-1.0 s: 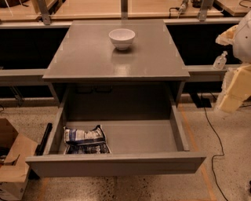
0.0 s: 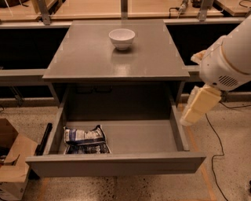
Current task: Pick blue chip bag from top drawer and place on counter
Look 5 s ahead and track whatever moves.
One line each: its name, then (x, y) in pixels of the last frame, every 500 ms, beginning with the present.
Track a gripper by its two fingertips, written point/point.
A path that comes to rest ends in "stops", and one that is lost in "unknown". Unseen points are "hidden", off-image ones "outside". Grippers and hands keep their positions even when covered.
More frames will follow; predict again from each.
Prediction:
robot gripper: (184, 122)/(192, 59) (170, 127)/(180, 67) (156, 132)/(167, 76) (143, 135)/(155, 83) (131, 136)/(145, 87) (125, 136)/(139, 90) (109, 134)/(123, 92) (94, 139)/(108, 100) (81, 147)/(94, 112) (79, 150)/(88, 123) (81, 146)/(85, 135)

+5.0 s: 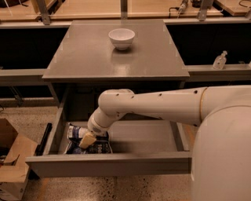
blue chip bag: (88, 142) (96, 129) (105, 110) (114, 90) (121, 78) (128, 65) (138, 59) (151, 53) (160, 51) (161, 46) (162, 53)
robot gripper: (81, 146)/(85, 135) (87, 131)/(90, 125) (97, 111)/(100, 106) (107, 92)/(111, 86) (114, 79)/(117, 73) (121, 66)/(124, 61) (131, 60)/(135, 55) (144, 55)/(147, 49) (153, 51)/(156, 46) (154, 49)/(160, 36) (151, 60)/(167, 27)

